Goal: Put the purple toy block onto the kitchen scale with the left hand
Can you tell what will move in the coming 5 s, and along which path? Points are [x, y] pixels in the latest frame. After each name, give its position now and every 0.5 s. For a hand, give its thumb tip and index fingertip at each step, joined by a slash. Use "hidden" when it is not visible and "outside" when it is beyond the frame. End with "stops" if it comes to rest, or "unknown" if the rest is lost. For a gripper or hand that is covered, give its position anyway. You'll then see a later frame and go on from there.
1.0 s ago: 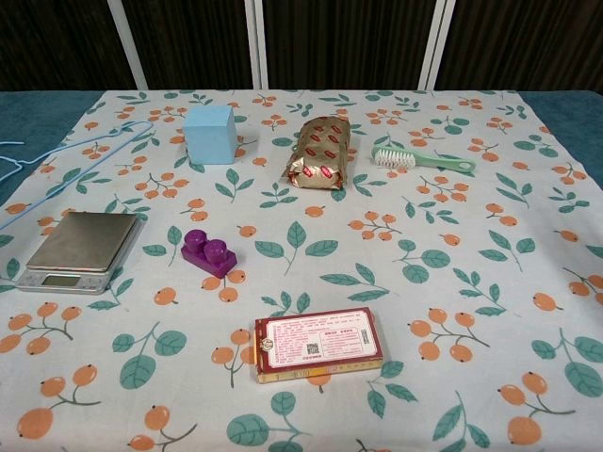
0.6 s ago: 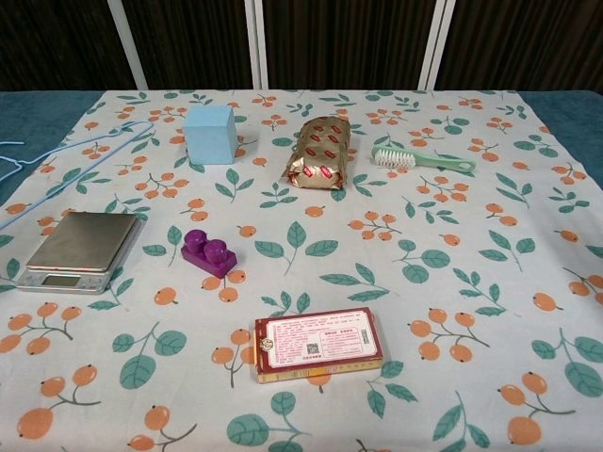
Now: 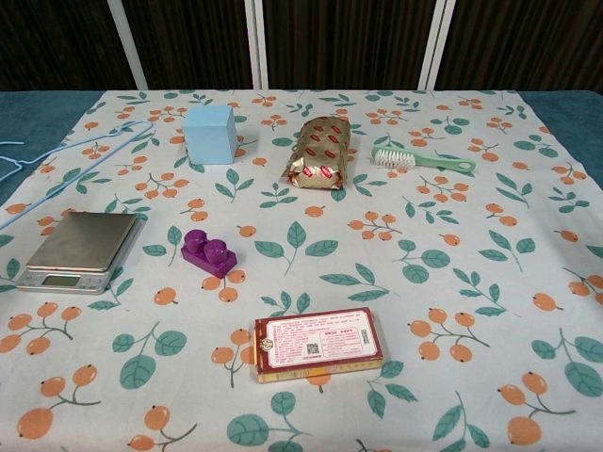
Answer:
purple toy block: [208, 254] [208, 254] [208, 254] [208, 254] [208, 254] [208, 253] [207, 247] [149, 219] [94, 227] [89, 235] [88, 232]
left robot hand: outside outside [92, 226]/[170, 136] [162, 260]/[223, 197] [195, 278]/[240, 235] [200, 270]/[230, 241] [204, 262]/[226, 236] [147, 234]/[166, 207] [93, 241]/[111, 216] [88, 247]/[105, 222] [72, 250]/[131, 181]

